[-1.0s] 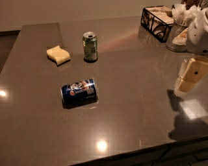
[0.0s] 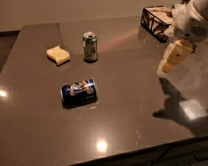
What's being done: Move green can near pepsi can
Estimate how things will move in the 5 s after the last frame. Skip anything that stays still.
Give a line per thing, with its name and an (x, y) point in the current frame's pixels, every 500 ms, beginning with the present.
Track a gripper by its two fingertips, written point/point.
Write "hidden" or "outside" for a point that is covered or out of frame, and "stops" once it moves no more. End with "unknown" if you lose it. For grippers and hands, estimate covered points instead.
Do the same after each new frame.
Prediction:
green soda can: (90, 47) (90, 47) (90, 47) (90, 47) (90, 47) (90, 47) (90, 47) (90, 48) (93, 50) (93, 57) (92, 63)
robot gripper: (161, 74)/(166, 33) (140, 65)/(149, 29) (119, 58)/(131, 26) (107, 53)/(121, 25) (96, 51)/(110, 27) (91, 51)/(102, 30) (85, 52)/(94, 33) (86, 50)/(90, 38) (88, 52)/(93, 40) (89, 60)/(93, 46) (88, 65)/(92, 51)

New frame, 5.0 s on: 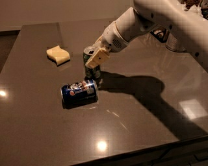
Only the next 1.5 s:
green soda can: (92, 63) (94, 65) (95, 67) (97, 68)
robot gripper: (88, 65)/(92, 51) (90, 68)/(94, 52) (92, 70)/(95, 54) (93, 71)/(96, 55)

